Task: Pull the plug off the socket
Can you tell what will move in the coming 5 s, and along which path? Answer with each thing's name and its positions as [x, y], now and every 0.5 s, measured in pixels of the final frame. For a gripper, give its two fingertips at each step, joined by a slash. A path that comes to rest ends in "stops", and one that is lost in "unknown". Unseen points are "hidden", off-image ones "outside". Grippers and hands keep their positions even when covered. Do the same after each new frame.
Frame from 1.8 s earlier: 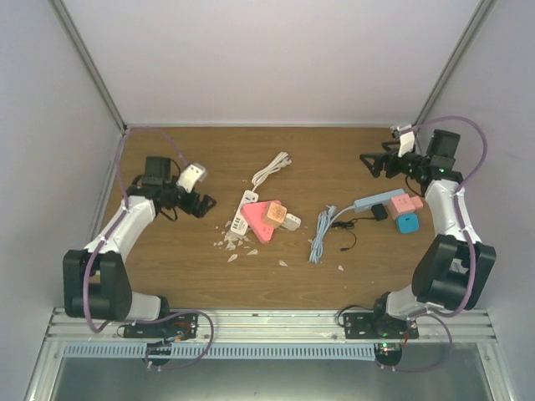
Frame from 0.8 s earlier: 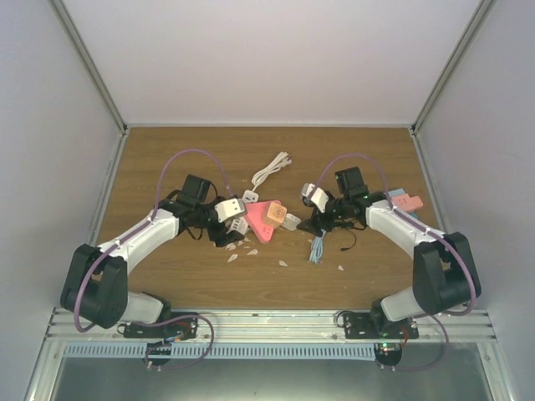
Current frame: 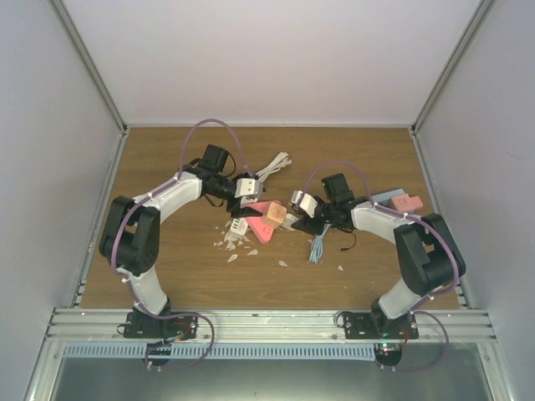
white plug adapter: [290, 222] [290, 222] [290, 221] [290, 221] [292, 222] [300, 222] [294, 201] [288, 193] [286, 196] stops
robot's left gripper: [265, 191]/[262, 215] [274, 193]/[269, 219] [282, 201]/[275, 224] [279, 204]/[275, 220] [276, 202]/[272, 218] [274, 199]/[269, 217] [271, 184]/[267, 210] [278, 189]/[276, 209] [280, 194]/[279, 202] stops
robot's right gripper: [292, 226]/[296, 213] [289, 226]/[291, 219] [290, 224]/[291, 219] [290, 224]/[291, 219] [295, 224]/[296, 220] [301, 226]/[303, 222] [295, 205]/[296, 200] [288, 197]/[288, 191] [287, 200]/[287, 195] [289, 204]/[289, 194] [291, 204]/[291, 199]

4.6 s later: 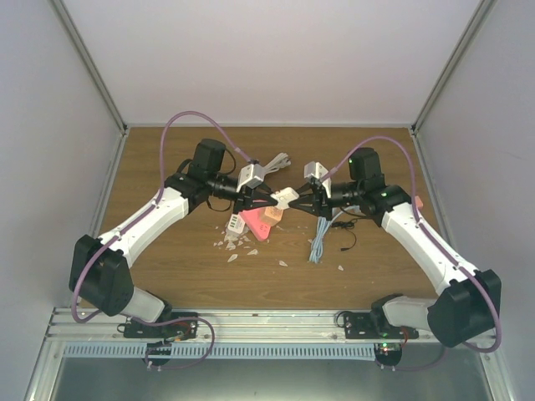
white plug adapter: [285, 198] [285, 201] [285, 208] [287, 211] [286, 206] [283, 201] [282, 202] [272, 190] [217, 164] hidden hidden
robot's left gripper: [277, 197]/[276, 202] [276, 195]/[274, 210] [267, 180]/[267, 196] [281, 193]/[279, 209] [283, 194]/[283, 209] [282, 187]/[285, 205] [272, 196]/[272, 206] [264, 191]/[264, 196] [209, 162]/[211, 165] [170, 153]/[173, 156] [160, 163]/[163, 166]
robot's right gripper: [290, 204]/[290, 197] [292, 204]/[293, 199] [292, 214]/[292, 209] [292, 216]/[292, 211] [291, 214]/[291, 209] [288, 207]/[288, 203] [288, 207]/[288, 203] [288, 210]/[288, 191] [291, 209]/[296, 179] [289, 211]/[295, 185] [289, 213]/[297, 187]

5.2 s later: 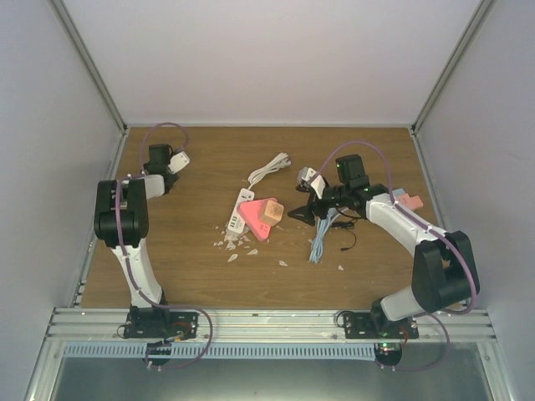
orange cube socket: [271, 213] [271, 213] [271, 213] [271, 213] [271, 213] [271, 213] [271, 213] [274, 213] [279, 214] [282, 218] [282, 221]
pink triangular socket: [258, 217] [258, 217] [258, 217] [258, 217] [258, 217] [258, 217] [259, 217] [261, 218] [266, 220] [269, 224] [269, 227]
white power strip with cord: [241, 211] [241, 211] [241, 211] [241, 211] [241, 211] [241, 211] [241, 211] [245, 210] [250, 211] [253, 218] [252, 222]
robot's left gripper: [160, 165]/[163, 169] [164, 169]/[177, 182] [193, 170]/[207, 187] [233, 185]/[244, 201] [242, 197]/[255, 212] [243, 196]/[257, 212] [243, 196]/[256, 212] [247, 195]/[260, 210] [253, 193]/[266, 209] [240, 183]/[256, 199] [227, 196]/[243, 214]
robot's right gripper: [288, 215]/[296, 189] [285, 218]/[294, 192] [279, 225]/[287, 199] [270, 227]/[275, 201] [267, 224]/[270, 204] [267, 222]/[270, 205] [268, 221]/[271, 205] [271, 222]/[276, 205] [277, 222]/[282, 205] [278, 227]/[283, 211] [279, 231]/[284, 214]

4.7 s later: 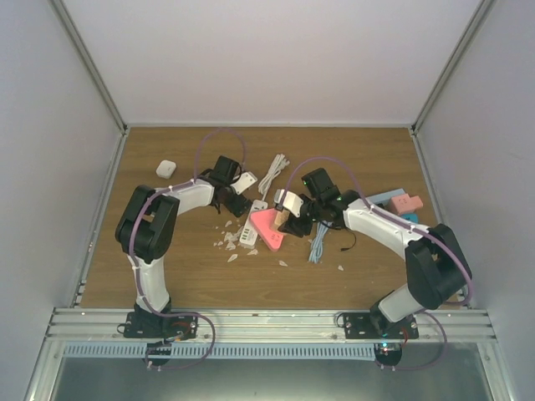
orange cube socket: [283, 221] [281, 221] [280, 220] [279, 217] [279, 216] [278, 210] [277, 214] [276, 213] [274, 211] stops
pink triangular socket: [269, 226] [268, 227] [268, 227] [268, 226] [267, 225] [263, 217] stops
white power strip with cord: [253, 222] [252, 222] [252, 222] [252, 222] [252, 222] [246, 216] stops
robot's left gripper: [231, 189]/[248, 208] [234, 191]/[250, 209] [247, 206]/[261, 221] [252, 204]/[263, 217] [240, 202]/[251, 216] [224, 191]/[236, 204] [224, 205]/[236, 221] [233, 201]/[244, 217] [222, 192]/[235, 208] [219, 199]/[232, 217] [227, 211]/[239, 229]
robot's right gripper: [279, 229]/[284, 213] [278, 231]/[283, 214] [278, 229]/[282, 213] [277, 226]/[281, 210] [277, 225]/[280, 209] [274, 218]/[278, 201] [274, 224]/[278, 208] [274, 223]/[278, 207] [272, 218]/[276, 202] stops

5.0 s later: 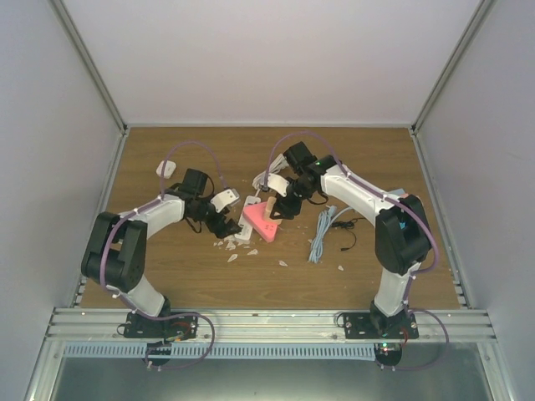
orange cube socket: [274, 209] [275, 209] [284, 206] [296, 204] [295, 211] [291, 191] [287, 163] [272, 163] [267, 163] [263, 161] [258, 160]
pink triangular socket: [262, 219] [262, 218] [270, 215] [281, 211] [279, 217] [275, 194] [271, 161] [257, 162] [253, 160] [240, 158] [224, 157]
white power strip with cord: [247, 219] [247, 220] [247, 219] [247, 219] [254, 215] [257, 212] stops
robot's left gripper: [228, 212]/[240, 230] [236, 210]/[248, 229] [235, 206]/[247, 224] [228, 218]/[233, 233] [241, 229]/[243, 240] [238, 193]/[247, 208] [234, 166]/[249, 179] [241, 169]/[256, 175] [247, 169]/[252, 170] [244, 170]/[248, 169] [230, 167]/[236, 166]
robot's right gripper: [272, 217]/[275, 202] [272, 217]/[276, 202] [278, 208]/[282, 192] [293, 210]/[299, 195] [293, 222]/[297, 206] [289, 198]/[297, 183] [283, 169]/[293, 153] [266, 172]/[276, 155] [263, 170]/[274, 154] [260, 171]/[271, 155] [256, 168]/[266, 152]

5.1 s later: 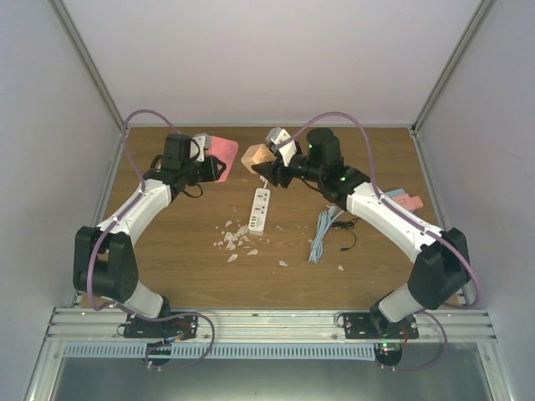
orange cube socket: [257, 160] [258, 165] [265, 173] [266, 178] [266, 178] [265, 176] [263, 159] [262, 159] [260, 162] [252, 166] [206, 175]
pink triangular socket: [219, 156] [217, 155] [211, 154] [205, 159] [204, 166] [204, 167] [204, 167] hidden [204, 167] stops
robot's left gripper: [217, 166]/[225, 166] [212, 165]/[219, 165] [200, 159]/[206, 160] [200, 168]/[204, 167] [194, 170]/[206, 167] [175, 148]/[196, 154] [222, 149]/[240, 177] [249, 151]/[260, 178] [255, 155]/[263, 175] [246, 159]/[254, 178] [194, 172]/[206, 185]
robot's right gripper: [253, 167]/[263, 150] [256, 174]/[264, 156] [264, 184]/[270, 167] [264, 185]/[270, 169] [264, 186]/[269, 169] [263, 183]/[269, 167] [261, 163]/[270, 151] [260, 162]/[266, 154] [259, 165]/[265, 159] [259, 169]/[266, 160] [268, 163]/[276, 139]

